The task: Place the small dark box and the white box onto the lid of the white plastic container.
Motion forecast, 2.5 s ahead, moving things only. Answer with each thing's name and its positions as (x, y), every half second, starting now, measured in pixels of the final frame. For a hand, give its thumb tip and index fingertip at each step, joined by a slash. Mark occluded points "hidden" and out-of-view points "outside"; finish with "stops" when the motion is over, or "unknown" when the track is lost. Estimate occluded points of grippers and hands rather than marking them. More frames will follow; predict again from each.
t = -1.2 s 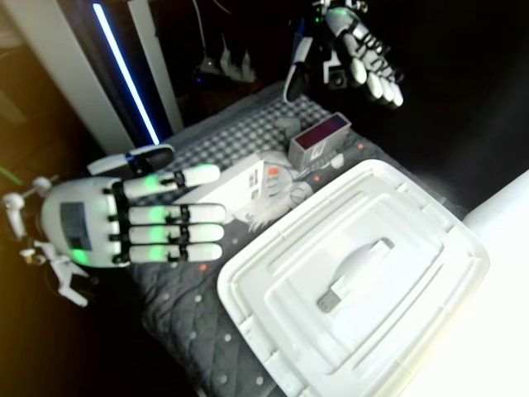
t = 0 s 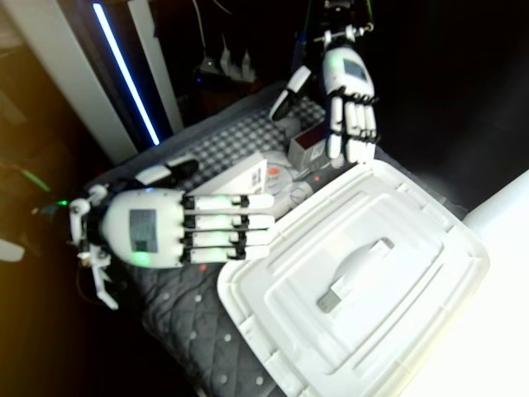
small dark box: (319, 141) (317, 140) (326, 151) (379, 218) (433, 284) (427, 286)
white box: (222, 194) (221, 187) (227, 193) (256, 251) (286, 308) (281, 301)
left robot hand: (196, 165)/(273, 200) (193, 171)/(251, 196) (198, 180)/(248, 196) (239, 201)/(321, 214) (279, 222)/(394, 232) (296, 159)/(360, 156)
right robot hand: (274, 117)/(333, 156) (285, 122)/(318, 154) (301, 129)/(322, 154) (332, 143)/(397, 160) (363, 157)/(473, 167) (338, 136)/(424, 110)

